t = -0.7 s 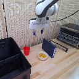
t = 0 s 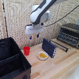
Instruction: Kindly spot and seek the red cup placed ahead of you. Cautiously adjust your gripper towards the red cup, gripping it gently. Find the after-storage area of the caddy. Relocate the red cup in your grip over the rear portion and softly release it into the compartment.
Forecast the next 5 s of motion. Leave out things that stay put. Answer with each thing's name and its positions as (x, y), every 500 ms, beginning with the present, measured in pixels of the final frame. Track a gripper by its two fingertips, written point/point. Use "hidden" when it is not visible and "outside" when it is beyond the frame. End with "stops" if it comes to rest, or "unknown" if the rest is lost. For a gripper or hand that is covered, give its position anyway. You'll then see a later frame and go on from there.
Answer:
red plastic cup: (27, 51) (27, 51) (27, 51) (27, 51) (27, 50) (27, 47) (27, 39) (26, 31) (20, 25) (13, 26) (5, 33)
gripper: (37, 37)/(31, 38) (34, 41)/(28, 43) (34, 46)/(28, 48) (34, 50)/(28, 52) (31, 51)/(29, 51) (29, 47)/(29, 47) (31, 39)/(30, 39) (31, 31)/(30, 31) (26, 25)/(25, 25) (18, 24)/(18, 24) (9, 32)/(8, 32)

